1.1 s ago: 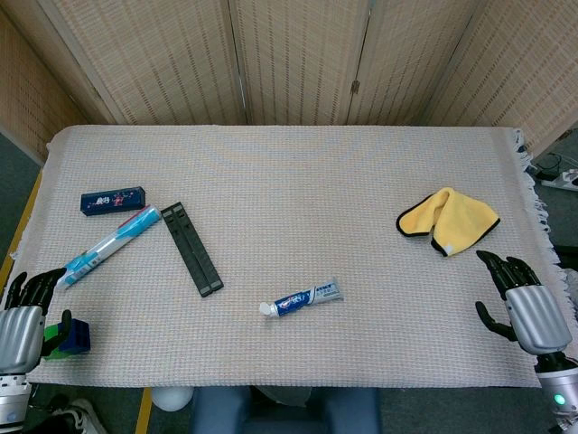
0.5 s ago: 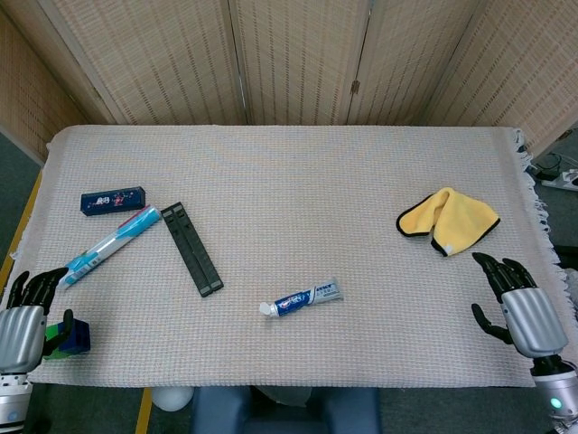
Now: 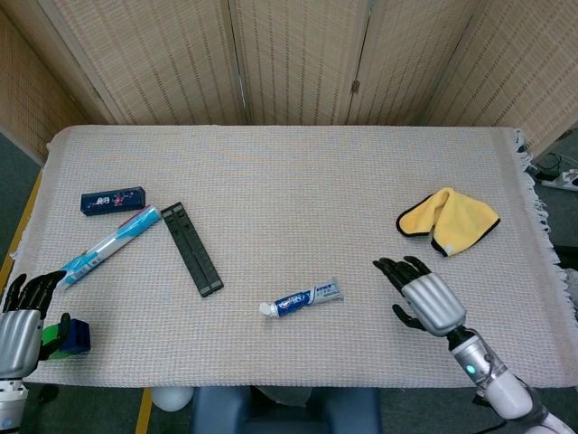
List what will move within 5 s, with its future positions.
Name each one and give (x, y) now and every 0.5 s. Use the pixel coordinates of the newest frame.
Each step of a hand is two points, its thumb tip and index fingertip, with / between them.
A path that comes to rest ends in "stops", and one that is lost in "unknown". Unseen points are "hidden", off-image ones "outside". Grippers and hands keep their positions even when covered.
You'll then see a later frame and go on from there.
blue and white toothpaste tube: (303, 298) (303, 298) (303, 299) (303, 299) (302, 294) (306, 280) (299, 281) (294, 283) (293, 285) (290, 283) (289, 282)
left robot hand: (66, 314)/(66, 272) (57, 316)/(55, 275) (57, 317)/(57, 275) (58, 316)/(57, 274) (81, 302)/(88, 265) (152, 284)/(175, 263) (203, 302)/(234, 280) (222, 312)/(256, 289) (225, 315)/(256, 293) (222, 313)/(252, 290) (214, 307)/(237, 276)
right robot hand: (395, 307)/(373, 262) (322, 307)/(293, 273) (306, 307)/(286, 285) (305, 305)/(291, 289) (306, 299)/(291, 283) (312, 285)/(296, 269) (306, 286)/(288, 269) (301, 288)/(283, 271) (300, 289)/(282, 272) (296, 287)/(280, 270) (295, 288)/(282, 271)

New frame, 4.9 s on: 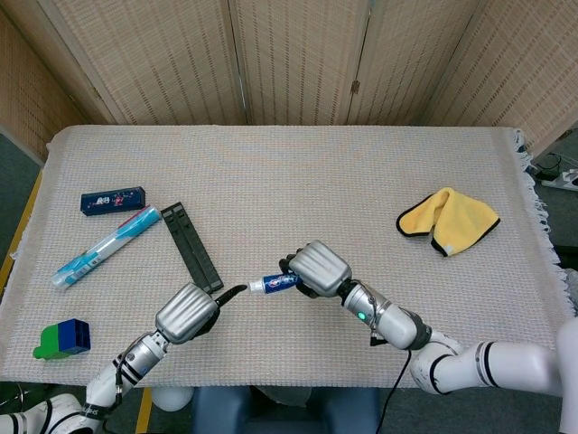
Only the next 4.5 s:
blue and white toothpaste tube: (290, 280) (287, 287) (266, 297) (244, 306) (238, 308) (237, 308) (247, 302) (290, 294) (306, 289) (305, 291)
left robot hand: (218, 311)/(247, 287) (203, 297)/(211, 248) (192, 292)/(203, 231) (211, 301)/(225, 236) (226, 306)/(239, 241) (233, 312)/(245, 244) (224, 306)/(233, 240) (192, 291)/(192, 230) (162, 287)/(149, 225) (93, 273)/(90, 232)
right robot hand: (296, 286)/(282, 269) (293, 293)/(283, 277) (273, 305)/(265, 287) (248, 314)/(240, 295) (239, 316)/(231, 296) (237, 316)/(229, 295) (250, 310)/(241, 291) (293, 301)/(282, 284) (327, 288)/(303, 258) (406, 264)/(387, 231)

